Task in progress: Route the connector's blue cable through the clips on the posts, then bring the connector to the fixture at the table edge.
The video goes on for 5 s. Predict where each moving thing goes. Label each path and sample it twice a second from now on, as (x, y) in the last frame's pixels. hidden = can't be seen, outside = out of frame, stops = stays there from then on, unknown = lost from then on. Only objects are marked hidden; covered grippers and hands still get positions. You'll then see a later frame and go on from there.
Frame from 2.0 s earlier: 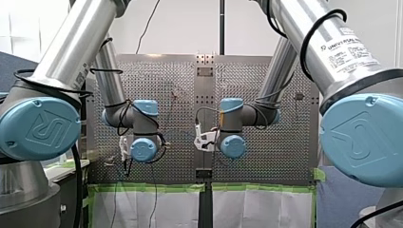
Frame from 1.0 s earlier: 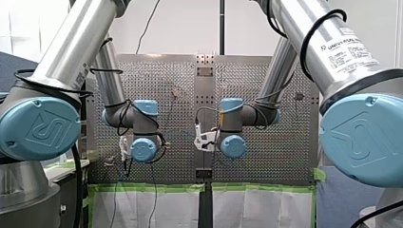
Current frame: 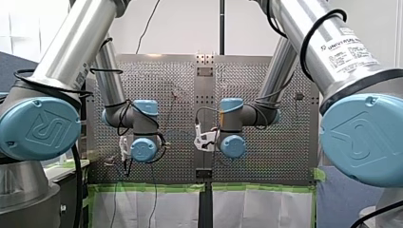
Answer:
blue cable with connector: (154, 168) (154, 168) (154, 168) (154, 168) (154, 169) (148, 168) (138, 165) (142, 163) (150, 160) (152, 154) (151, 148)
robot's left gripper: (158, 139) (158, 139) (158, 139) (158, 139) (158, 139) (153, 139) (144, 135) (150, 130) (155, 124) (156, 119) (157, 109)
robot's right gripper: (216, 134) (216, 134) (216, 134) (216, 134) (211, 146) (211, 147) (211, 147) (214, 137) (211, 119) (220, 98) (226, 95)

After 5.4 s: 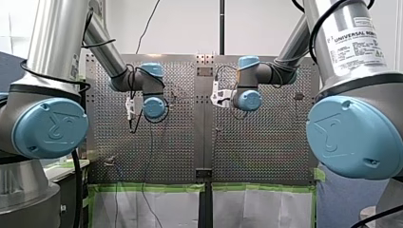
blue cable with connector: (151, 144) (151, 141) (149, 140) (147, 140) (144, 140) (142, 140) (142, 139) (141, 138) (144, 138) (147, 138) (150, 139)
robot's left gripper: (159, 103) (159, 97) (157, 95) (155, 95) (156, 96) (154, 95) (154, 95) (153, 93) (153, 95) (157, 97) (158, 98)

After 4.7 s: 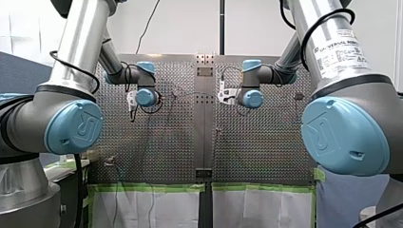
blue cable with connector: (148, 139) (152, 139) (154, 139) (165, 140) stops
robot's left gripper: (157, 99) (159, 98) (160, 102) (162, 96) (163, 93) (164, 96) (165, 96) (167, 96) (177, 94) (188, 93) (187, 94)

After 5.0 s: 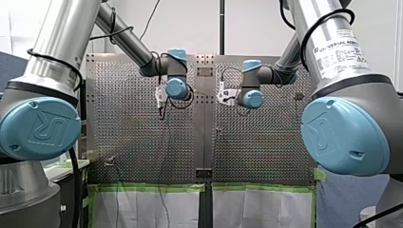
blue cable with connector: (168, 140) (169, 140) (168, 140) (168, 140) (168, 140) (168, 140) (165, 144) (161, 147) (157, 150) (157, 151) (161, 152)
robot's left gripper: (187, 94) (183, 93) (184, 93) (183, 92) (186, 92) (187, 93) (188, 101) (192, 110) (195, 118) (197, 128) (199, 130)
robot's right gripper: (231, 96) (231, 96) (231, 97) (231, 97) (231, 97) (232, 97) (233, 101) (236, 109) (241, 116) (248, 122) (251, 131)

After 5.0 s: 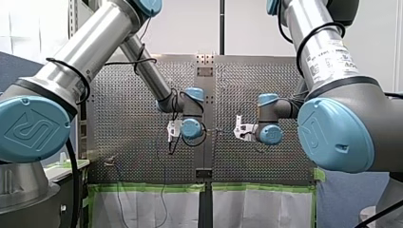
robot's right gripper: (251, 131) (253, 132) (256, 133) (258, 134) (261, 134) (261, 134) (262, 132) (262, 131) (263, 130) stops

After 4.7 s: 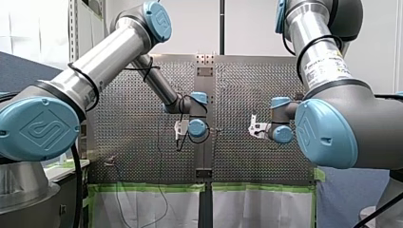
robot's left gripper: (202, 128) (208, 130) (207, 134) (212, 131) (214, 129) (216, 129) (219, 129) (220, 129) (221, 129) (215, 118) (208, 107)

